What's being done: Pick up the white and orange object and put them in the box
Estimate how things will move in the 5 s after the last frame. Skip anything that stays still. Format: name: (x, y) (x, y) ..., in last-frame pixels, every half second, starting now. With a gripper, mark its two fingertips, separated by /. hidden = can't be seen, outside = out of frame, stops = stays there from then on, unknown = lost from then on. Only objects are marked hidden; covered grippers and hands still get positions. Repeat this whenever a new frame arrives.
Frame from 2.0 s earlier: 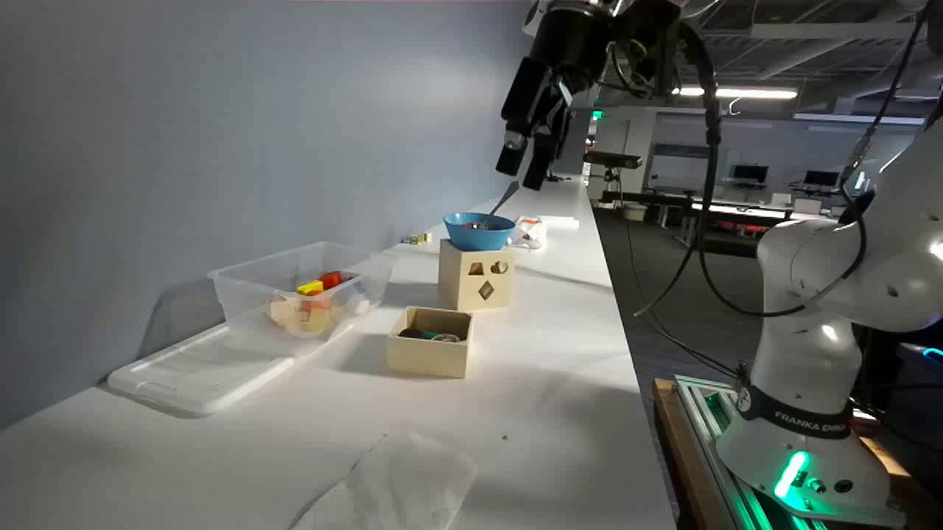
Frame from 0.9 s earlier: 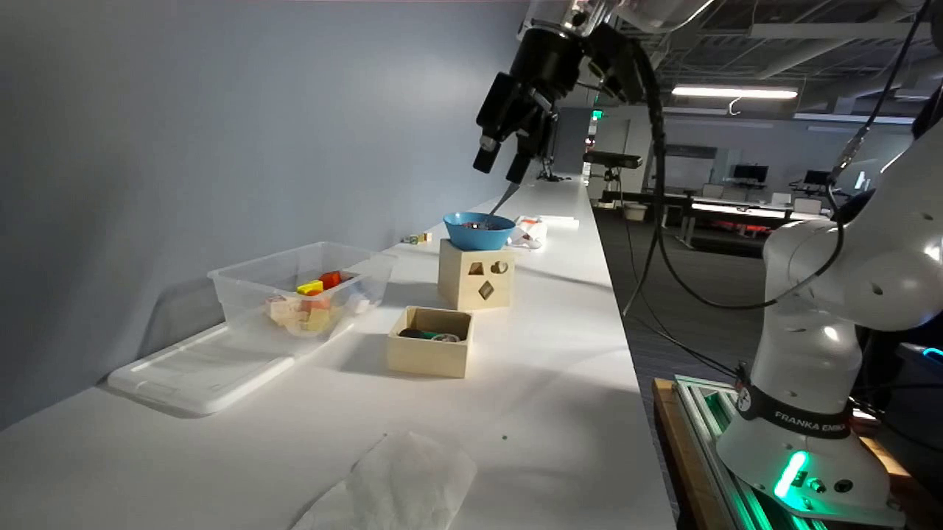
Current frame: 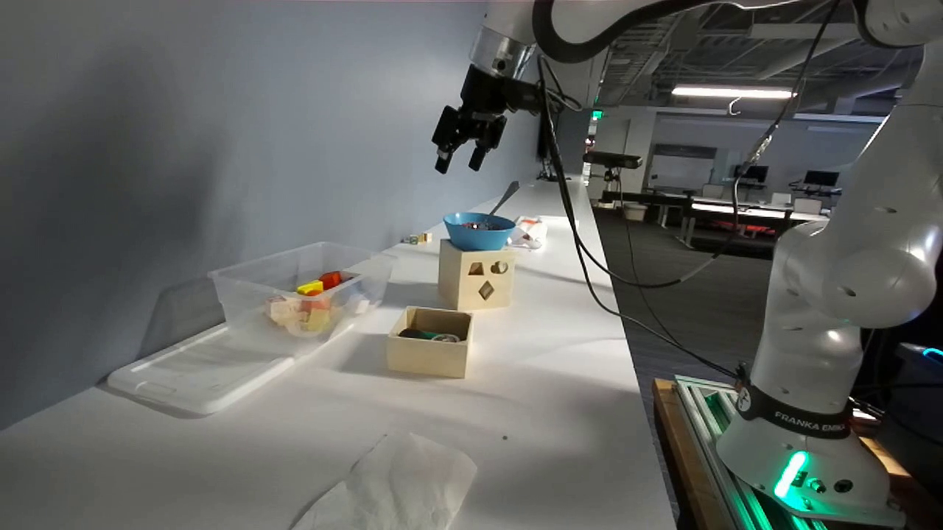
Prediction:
gripper: (472, 167)/(442, 170) (471, 166)/(440, 169) (427, 152)/(403, 151) (382, 175)/(362, 167) (377, 177)/(358, 169) (395, 209)/(379, 204) (381, 223)/(361, 222) (376, 238)/(355, 239) (361, 273)/(339, 279) (360, 290)/(337, 298) (366, 299)/(344, 307)

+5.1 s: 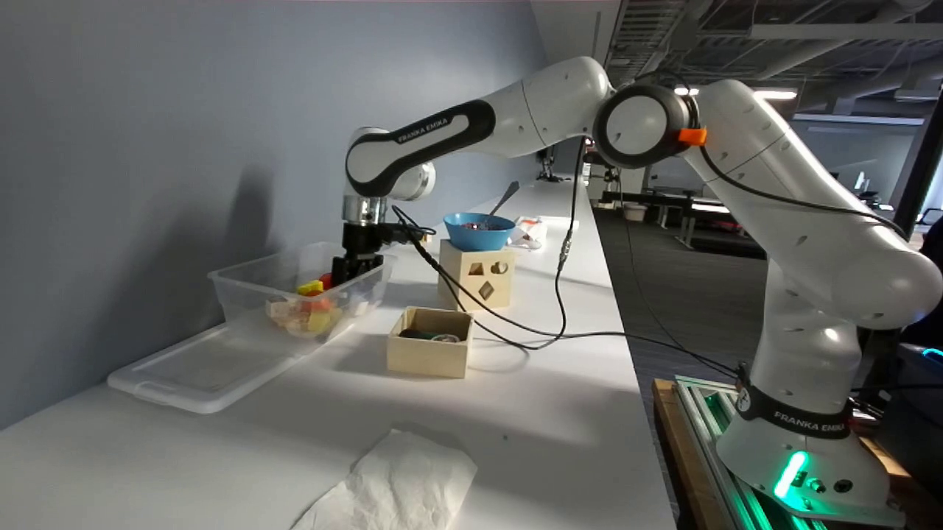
small white object: (357, 306) (352, 305) (346, 270) (376, 278) (412, 294) (448, 310) (454, 311) (456, 307) (451, 311) (454, 326) (454, 336)
gripper: (368, 300)/(346, 307) (364, 301)/(353, 305) (355, 272)/(346, 274) (351, 228)/(344, 230) (394, 264)/(388, 266) (451, 303)/(442, 306) (460, 304)/(451, 308) (462, 295)/(454, 301) (452, 301)/(445, 308) (458, 314)/(452, 321) (468, 317)/(459, 329)

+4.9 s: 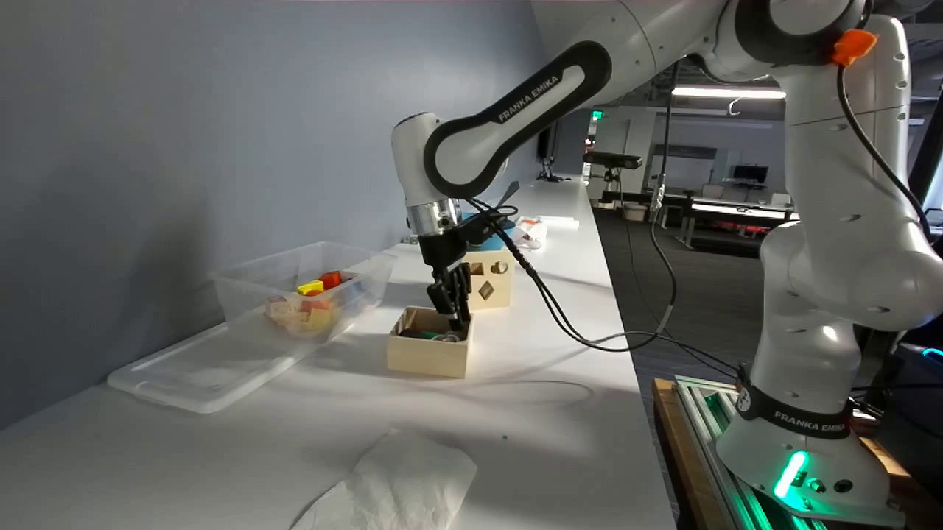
gripper: (465, 319)/(458, 327) (468, 296)/(450, 313) (455, 243)/(427, 252) (452, 216)/(422, 223) (447, 216)/(417, 223) (403, 205)/(379, 215) (356, 211)/(342, 227) (348, 213)/(336, 229) (323, 261)/(317, 278) (322, 284)/(316, 301) (330, 286)/(322, 302)

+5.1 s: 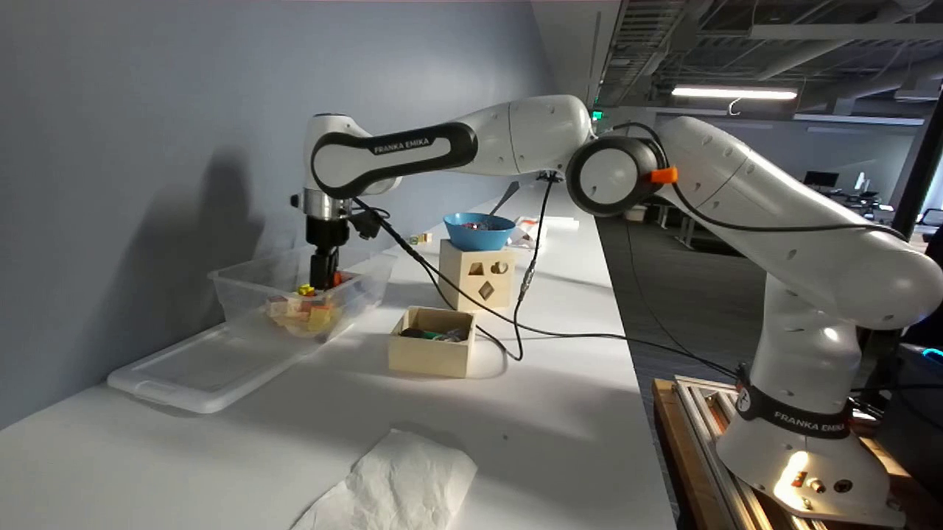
orange ball: (315, 314) (314, 309) (314, 309) (314, 308) (316, 308) (319, 310) (319, 306) (311, 284) (308, 274) (305, 264) (302, 255)
gripper: (331, 287)/(322, 303) (329, 290)/(321, 302) (320, 288)/(318, 291) (321, 281)/(316, 292) (320, 278)/(319, 296) (321, 288)/(317, 305) (324, 293)/(319, 303) (319, 277)/(313, 286) (307, 248)/(304, 256) stops

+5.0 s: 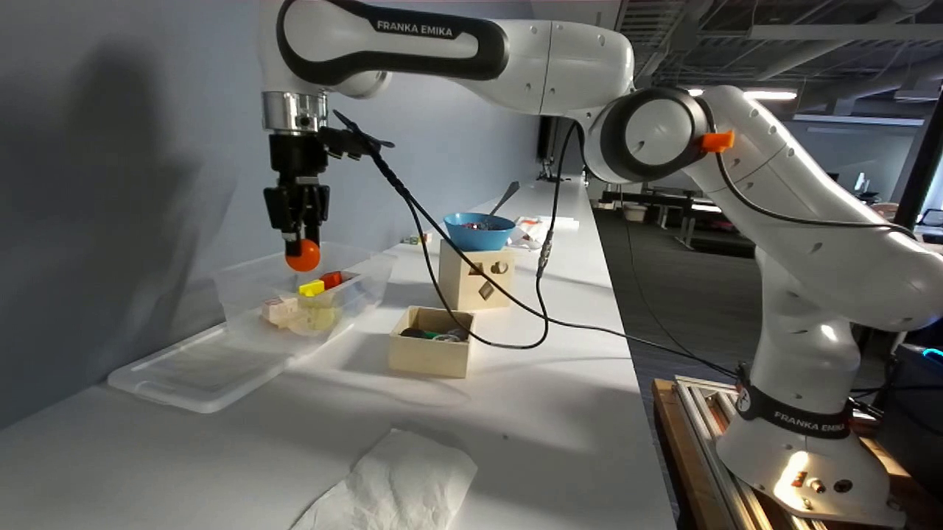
orange ball: (302, 255) (304, 252) (306, 250) (310, 258) (313, 265) (317, 272) (322, 276) (367, 292) (429, 302) (441, 301) (443, 299)
gripper: (314, 247)/(297, 254) (313, 246)/(295, 253) (321, 238)/(292, 250) (336, 258)/(300, 272) (335, 259)/(299, 273) (337, 260)/(301, 274) (335, 264)/(303, 275) (379, 282)/(355, 296) (441, 290)/(423, 306) (451, 292)/(433, 307) (450, 283)/(443, 300)

